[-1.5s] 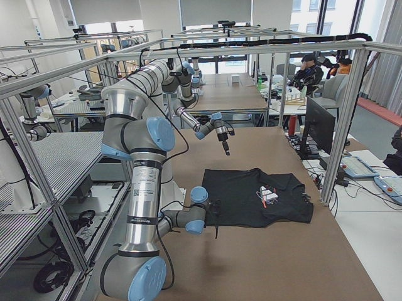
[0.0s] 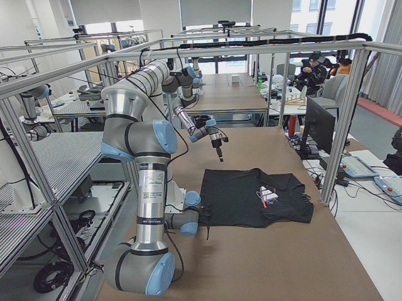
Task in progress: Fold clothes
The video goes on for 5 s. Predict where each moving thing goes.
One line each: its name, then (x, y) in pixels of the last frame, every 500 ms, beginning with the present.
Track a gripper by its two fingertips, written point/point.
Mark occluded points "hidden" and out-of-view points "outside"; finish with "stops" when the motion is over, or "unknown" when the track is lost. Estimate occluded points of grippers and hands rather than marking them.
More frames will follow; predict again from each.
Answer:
black T-shirt: (254, 198) (254, 198) (254, 198) (254, 198) (254, 198) (254, 198) (254, 198) (254, 198) (247, 200) (240, 201) (233, 203)
left gripper: (199, 221)/(202, 221) (199, 217)/(202, 217) (199, 213)/(202, 213) (199, 213)/(202, 213) (199, 213)/(202, 213) (199, 213)/(202, 213) (200, 215)/(202, 215) (199, 215)/(202, 215) (194, 209)/(197, 209) (189, 204)/(192, 204) (184, 199)/(187, 199)
right gripper: (221, 162)/(223, 161) (217, 161)/(219, 160) (213, 162)/(214, 160) (208, 167)/(210, 165) (205, 170)/(207, 168) (205, 170)/(207, 169) (205, 171)/(207, 171) (205, 170)/(207, 169) (201, 165)/(203, 165) (197, 160)/(199, 160) (193, 155)/(195, 155)

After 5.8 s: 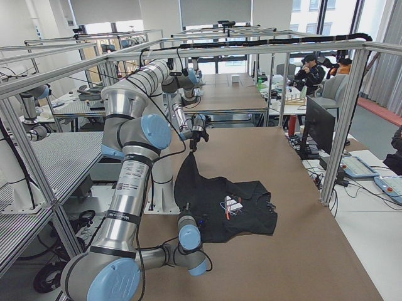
black T-shirt: (222, 204) (229, 204) (236, 204) (239, 203) (241, 202) (243, 202) stops
left gripper: (187, 203)/(189, 203) (197, 201)/(200, 201) (208, 198)/(210, 198) (224, 197)/(226, 197) (241, 195)/(243, 196) (254, 198)/(257, 199) (259, 202)/(262, 203) (258, 205)/(261, 206) (261, 208)/(264, 209) (265, 211)/(267, 212) (268, 212)/(270, 214)
right gripper: (191, 152)/(193, 152) (200, 148)/(202, 148) (209, 144)/(211, 144) (220, 146)/(222, 146) (231, 149)/(233, 148) (240, 153)/(241, 152) (246, 157)/(248, 156) (252, 162)/(254, 162) (253, 163)/(255, 163) stops

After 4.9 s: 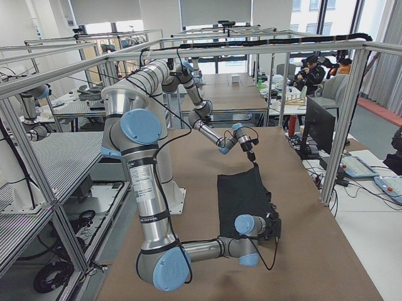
black T-shirt: (245, 203) (246, 203) (247, 203) (249, 206) (251, 208) (251, 209) (251, 209) (251, 209) (251, 209) (248, 209) (241, 208)
left gripper: (268, 213)/(270, 214) (269, 210)/(272, 211) (269, 208)/(272, 210) (267, 209)/(271, 211) (265, 209)/(270, 212) (254, 214)/(260, 218) (240, 222)/(247, 225) (229, 229)/(235, 231) (225, 233)/(229, 234) (222, 229)/(224, 229) (214, 218)/(216, 219)
right gripper: (254, 164)/(256, 164) (255, 164)/(257, 163) (256, 163)/(258, 162) (258, 163)/(261, 161) (260, 162)/(264, 159) (261, 161)/(266, 158) (263, 160)/(268, 156) stops

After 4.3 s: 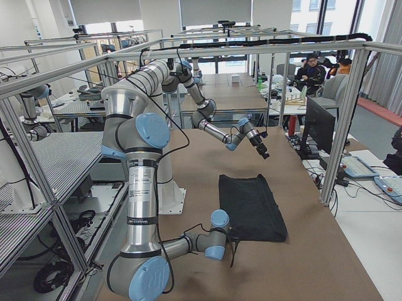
black T-shirt: (251, 209) (244, 208) (237, 208) (231, 207) (227, 207) (223, 207) stops
left gripper: (225, 233)/(227, 234) (217, 223)/(220, 223) (210, 212)/(212, 213) (206, 205)/(209, 206) (210, 203)/(213, 204) (213, 201)/(217, 202) (225, 201)/(229, 203) (235, 203)/(239, 205) (238, 205)/(242, 207) stops
right gripper: (264, 159)/(269, 156) (264, 159)/(269, 156) (264, 159)/(269, 156) (264, 159)/(269, 156) (264, 159)/(269, 156) (264, 159)/(269, 157) (256, 160)/(261, 158) (248, 161)/(253, 160) (243, 164)/(247, 163) (238, 165)/(242, 165) (234, 166)/(237, 165)

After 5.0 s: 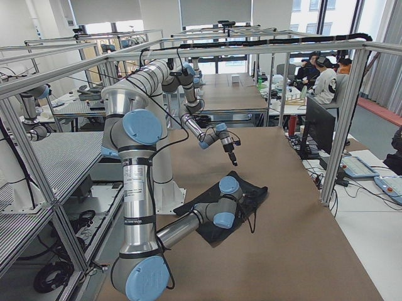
black T-shirt: (222, 207) (222, 207) (222, 207) (222, 207) (222, 207) (226, 206) (230, 206) (242, 205) (254, 204) stops
right gripper: (234, 166)/(237, 165) (232, 168)/(235, 167) (230, 170)/(233, 169) (230, 171)/(232, 170) (230, 172)/(232, 171) (241, 172)/(243, 171) (252, 173)/(254, 172) (266, 175)/(268, 173) (282, 177)/(284, 175) (288, 176)/(291, 174) (292, 174)/(295, 172)

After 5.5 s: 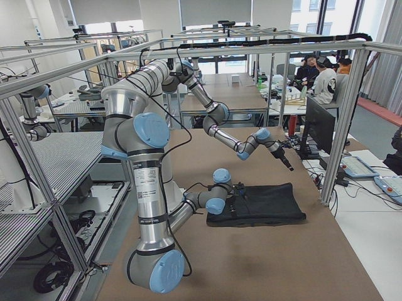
left gripper: (232, 217)/(237, 216) (227, 218)/(231, 217) (221, 219)/(225, 217) (216, 220)/(220, 218) (215, 219)/(219, 218) (215, 219)/(218, 218) (217, 221)/(220, 220) (219, 225)/(222, 223) (216, 227)/(219, 226) (215, 228)/(219, 227) (230, 223)/(235, 221)

